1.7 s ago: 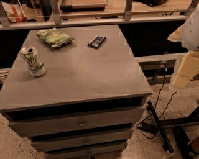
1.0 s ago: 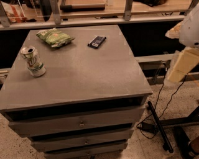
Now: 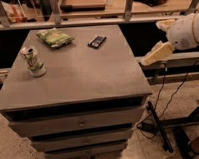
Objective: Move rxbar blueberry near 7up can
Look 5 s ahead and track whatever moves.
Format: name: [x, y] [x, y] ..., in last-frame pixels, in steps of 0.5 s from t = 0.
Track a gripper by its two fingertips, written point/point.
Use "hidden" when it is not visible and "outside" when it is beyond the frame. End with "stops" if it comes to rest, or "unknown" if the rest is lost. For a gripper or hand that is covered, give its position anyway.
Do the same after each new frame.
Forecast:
robot gripper: [143, 63]/[157, 24] [132, 59]/[152, 27] [127, 56]/[151, 28] [121, 55]/[144, 28] [104, 55]/[125, 29] [96, 55]/[117, 32] [92, 51]/[113, 30] [89, 47]/[111, 29] [90, 47]/[111, 30] [90, 47]/[110, 32] [91, 46]/[108, 33]

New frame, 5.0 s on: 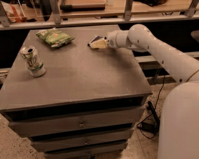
dark blue rxbar blueberry bar: [97, 42] [98, 41] [98, 40] [98, 36] [96, 37] [92, 40] [89, 43] [84, 45] [72, 52] [60, 55] [53, 58]
robot gripper: [91, 46]/[108, 33] [94, 43]/[105, 35] [95, 41]/[100, 36] [95, 36]/[99, 33] [94, 37]/[97, 34] [90, 40]/[93, 36] [87, 43]/[89, 39] [82, 44]/[84, 40] [69, 47]/[71, 43] [58, 50]/[60, 46] [50, 52]/[52, 49]

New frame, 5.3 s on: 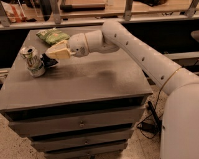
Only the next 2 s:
dark blue rxbar blueberry bar: [49, 60] [49, 60] [50, 67] [52, 73] [52, 73]
robot gripper: [46, 54]/[48, 50] [46, 55]/[48, 51] [50, 61]/[52, 45] [59, 63]/[62, 36] [75, 53]/[82, 25]

